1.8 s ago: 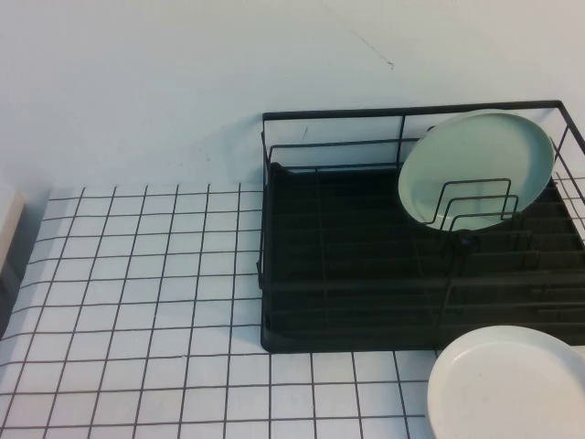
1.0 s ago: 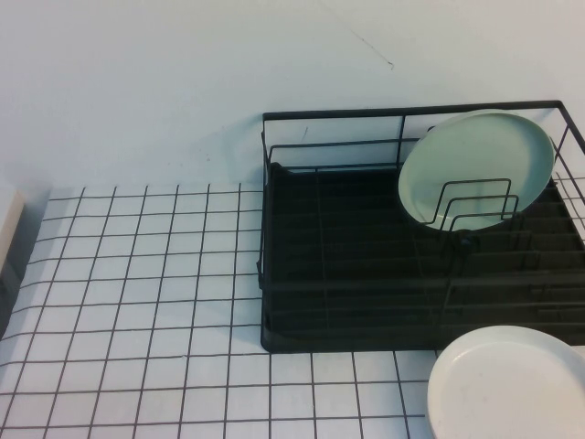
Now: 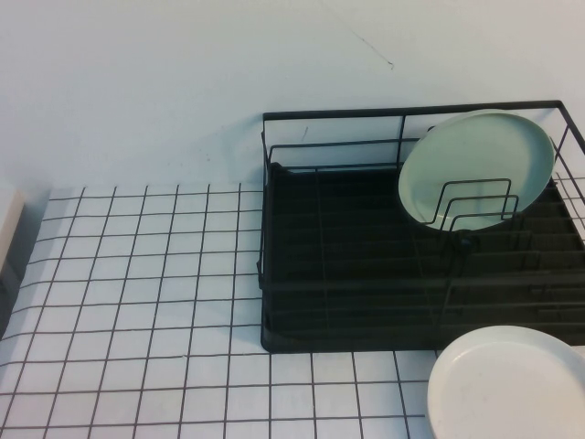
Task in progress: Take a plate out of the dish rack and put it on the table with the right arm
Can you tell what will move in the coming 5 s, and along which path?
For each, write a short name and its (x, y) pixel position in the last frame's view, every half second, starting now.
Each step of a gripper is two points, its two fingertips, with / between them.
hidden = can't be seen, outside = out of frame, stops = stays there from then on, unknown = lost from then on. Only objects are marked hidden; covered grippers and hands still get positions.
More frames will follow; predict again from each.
pale green plate: (476, 171) (476, 171) (476, 171) (476, 171) (476, 171) (476, 171) (476, 171) (470, 174) (475, 86) (508, 166) (533, 300)
robot gripper: outside outside outside outside outside outside (533, 144)/(547, 163) (501, 146)/(509, 154) (511, 61)/(517, 67) outside outside

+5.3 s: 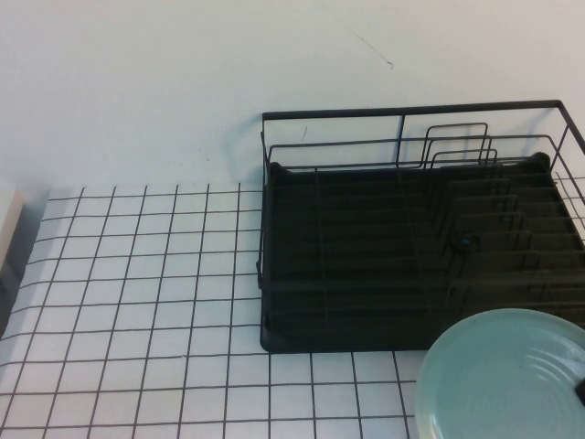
pale green plate: (515, 391) (513, 386) (537, 364) (531, 378) (530, 391) (519, 395) stops
robot gripper: (575, 390)/(578, 395) (569, 387)/(572, 392) outside (581, 367)/(583, 372) outside outside outside outside outside outside outside

